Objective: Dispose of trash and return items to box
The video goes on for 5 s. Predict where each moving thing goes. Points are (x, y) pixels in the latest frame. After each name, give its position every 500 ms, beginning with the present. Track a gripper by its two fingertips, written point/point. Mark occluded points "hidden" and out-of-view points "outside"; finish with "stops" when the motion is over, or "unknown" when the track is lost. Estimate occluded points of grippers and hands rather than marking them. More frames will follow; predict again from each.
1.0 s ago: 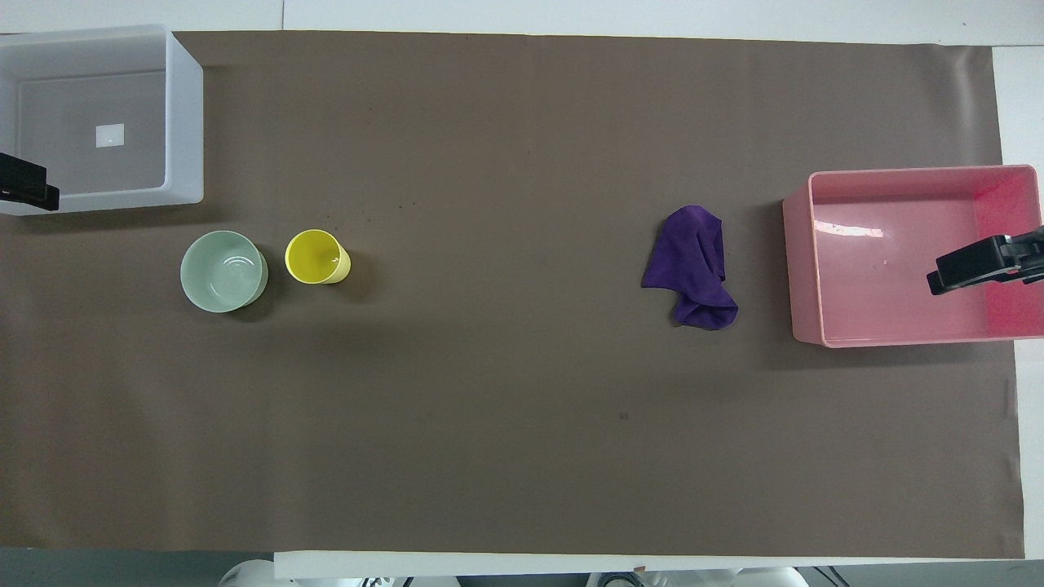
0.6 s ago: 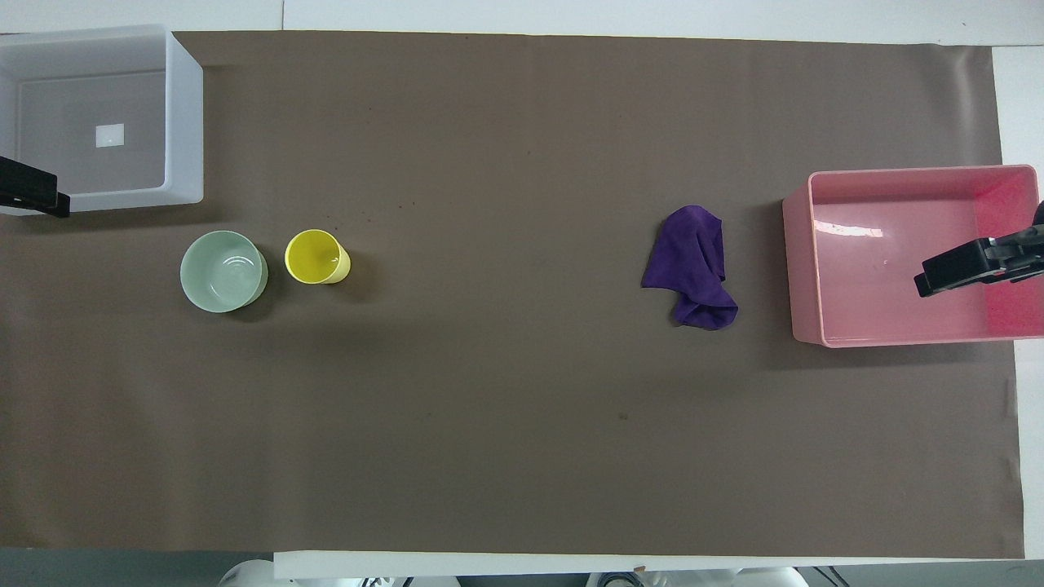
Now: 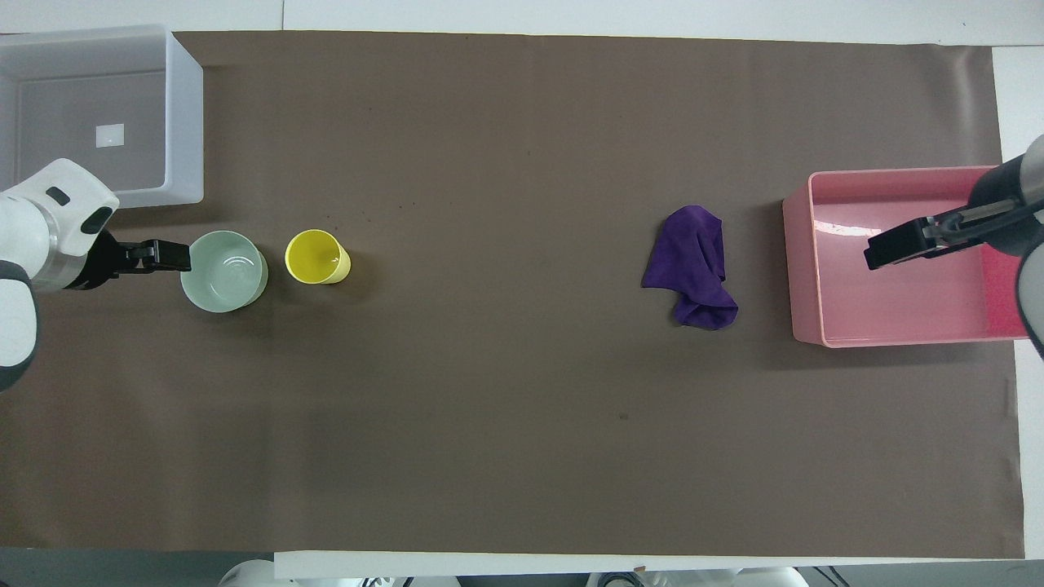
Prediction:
pale green bowl: (224, 271) (224, 271) (222, 269) (150, 210) (69, 133) (98, 99) (118, 106) stops
purple cloth: (692, 267) (692, 267) (692, 267) (694, 267) (722, 262) (785, 255) (863, 265) (919, 280) (892, 287) (871, 284) (871, 284)
robot's left gripper: (181, 260)/(113, 268) (221, 264)/(163, 271) (215, 270)/(190, 273) (94, 222)/(92, 223) (10, 138)/(8, 139) (62, 115)/(61, 116) (98, 121)/(84, 129) (66, 89)/(15, 119) (175, 175)/(108, 193) (308, 260)/(248, 270) (304, 256)/(279, 263)
robot's right gripper: (958, 243)/(876, 259) (834, 227)/(767, 242) (748, 229)/(691, 248) (706, 240)/(663, 255) (697, 244)/(687, 247) (781, 224)/(769, 226) (876, 236)/(864, 237) (919, 257)/(907, 258) (897, 264)/(885, 265) (922, 258)/(870, 263) (888, 237)/(824, 246)

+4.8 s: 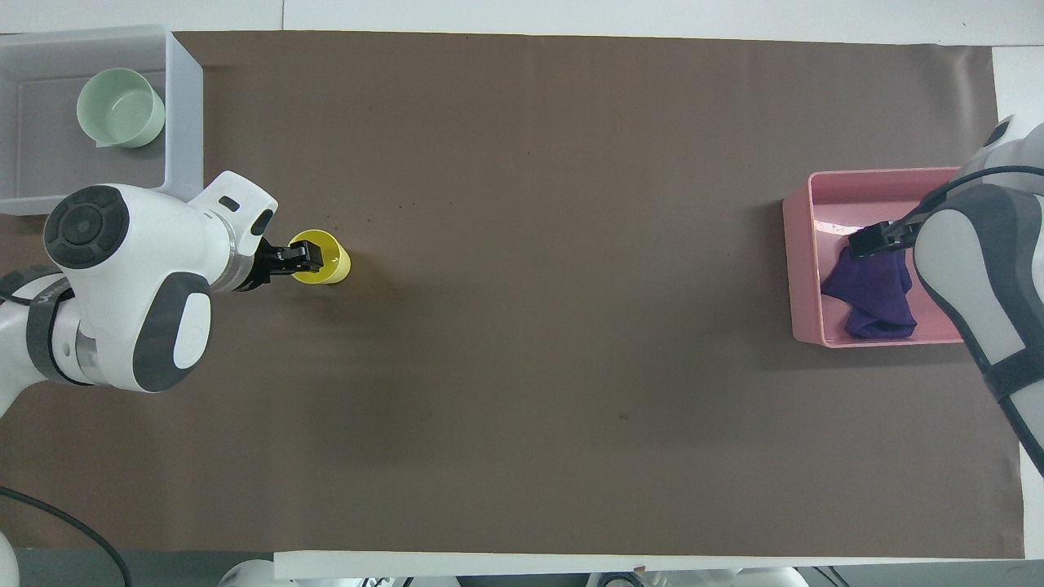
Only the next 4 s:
yellow cup: (316, 258) (293, 243) (147, 185) (38, 131) (65, 102) (91, 97) stops
robot's left gripper: (313, 261)/(267, 272) (291, 252)/(289, 253) (189, 183)/(187, 184) outside (34, 111)/(32, 112) (59, 101)/(56, 103) (82, 87)/(35, 111) (78, 130)/(3, 152) (43, 209)/outside
robot's right gripper: (918, 242)/(854, 252) (849, 236)/(783, 243) (896, 256)/(821, 263) (931, 271)/(852, 283) (929, 272)/(850, 284) (931, 272)/(851, 284) (933, 272)/(853, 283) (945, 271)/(863, 283) (947, 271)/(865, 283)

